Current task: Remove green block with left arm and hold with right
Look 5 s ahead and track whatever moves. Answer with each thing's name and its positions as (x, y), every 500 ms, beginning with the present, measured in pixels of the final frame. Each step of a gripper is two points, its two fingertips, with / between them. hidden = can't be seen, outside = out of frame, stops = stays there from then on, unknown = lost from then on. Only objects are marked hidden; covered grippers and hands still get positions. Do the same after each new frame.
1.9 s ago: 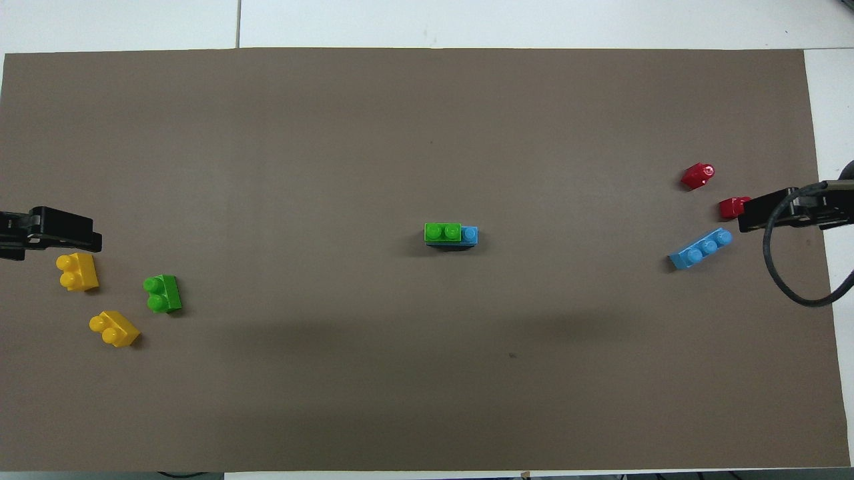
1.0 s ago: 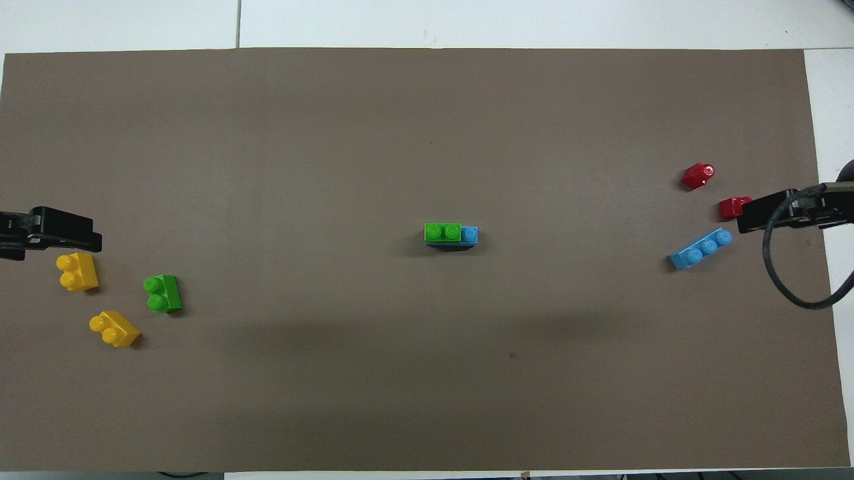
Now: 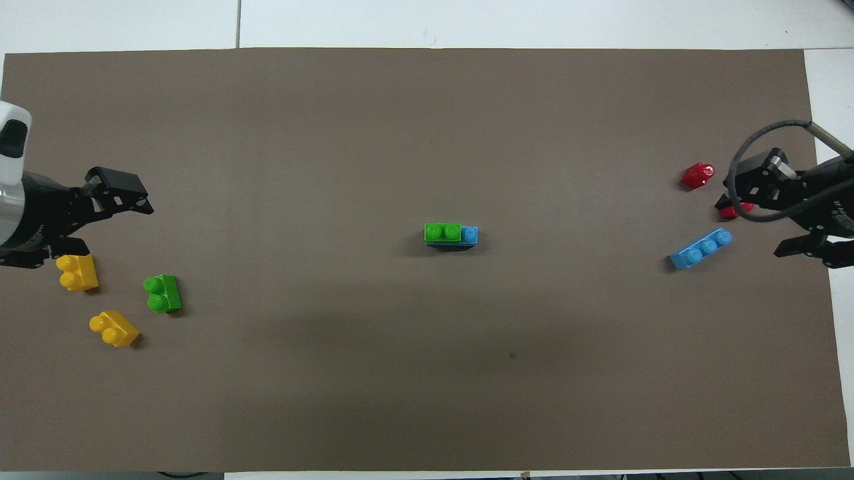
robot's left gripper: (139, 206)/(77, 243) (179, 196)/(133, 250) (240, 190)/(213, 252) (297, 183)/(287, 246) (354, 183)/(354, 241) (395, 192)/(400, 247) (413, 203)/(419, 252) (419, 201)/(426, 251) (425, 205)/(434, 254) (429, 212)/(437, 260) (429, 212)/(437, 260)
robot's right gripper: (790, 243)/(727, 203) (685, 266)/(652, 209) (607, 261)/(593, 198) (571, 253)/(560, 197) (528, 249)/(522, 195) (503, 251)/(498, 200) (493, 257)/(488, 207) (483, 256)/(479, 208) (474, 256)/(471, 210) (472, 254)/(469, 208) (466, 249)/(464, 217)

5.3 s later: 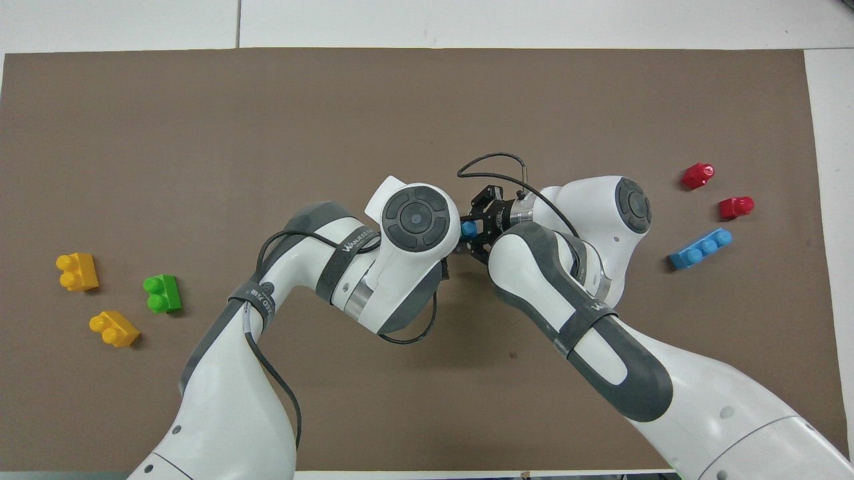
green block: hidden (444, 225) (443, 224) (438, 223) (409, 212) (355, 208) (273, 206) (201, 211) (167, 217) (171, 212) (172, 209)
long blue block: (451, 231) (452, 228) (451, 228) (447, 227) (447, 227) (468, 213) (536, 189) (620, 184) (651, 190) (658, 195) (653, 199)
robot's left gripper: (429, 212)/(438, 259) (430, 213)/(438, 257) (432, 217)/(435, 235) (427, 215)/(430, 233) (386, 201)/(391, 222) (309, 200)/(309, 219) (227, 192)/(220, 210) (174, 203)/(164, 219) (163, 201)/(153, 216) (168, 197)/(158, 212) (172, 190)/(152, 219)
robot's right gripper: (463, 241)/(463, 220) (462, 237)/(463, 220) (462, 237)/(463, 220) (459, 235)/(459, 218) (458, 235)/(459, 218) (483, 215)/(483, 197) (594, 188)/(591, 169) (656, 192)/(652, 175) (666, 196)/(663, 179) (669, 201)/(666, 185) (666, 206)/(662, 184)

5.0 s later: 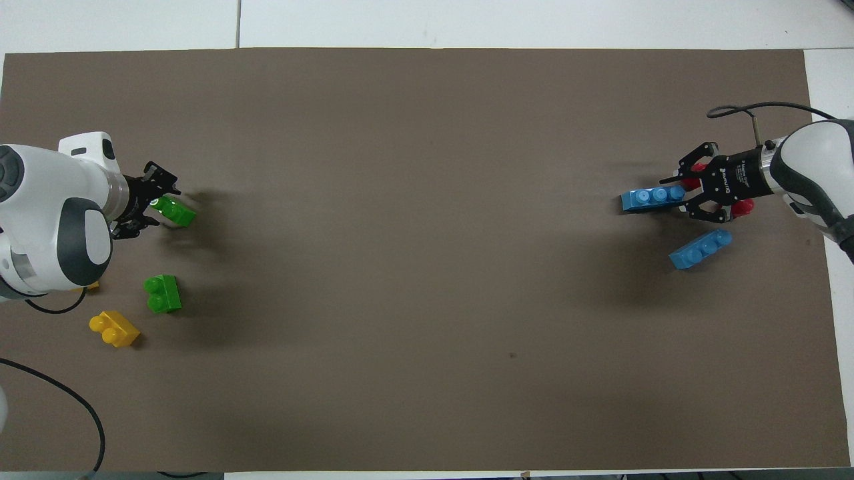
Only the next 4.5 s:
robot's left gripper: (172, 191)/(153, 218) (162, 181)/(133, 221) (116, 180)/(81, 227) (71, 185)/(33, 239) (51, 187)/(13, 245) (37, 178)/outside (8, 166)/outside (34, 215)/outside (50, 238)/outside (53, 246)/outside
robot's right gripper: (666, 205)/(662, 185) (674, 214)/(666, 172) (711, 194)/(699, 148) (751, 185)/(705, 147) (774, 211)/(708, 197) (787, 211)/(716, 211) (797, 209)/(725, 214) (809, 216)/(736, 221) (809, 219)/(737, 223) (809, 223)/(737, 228)

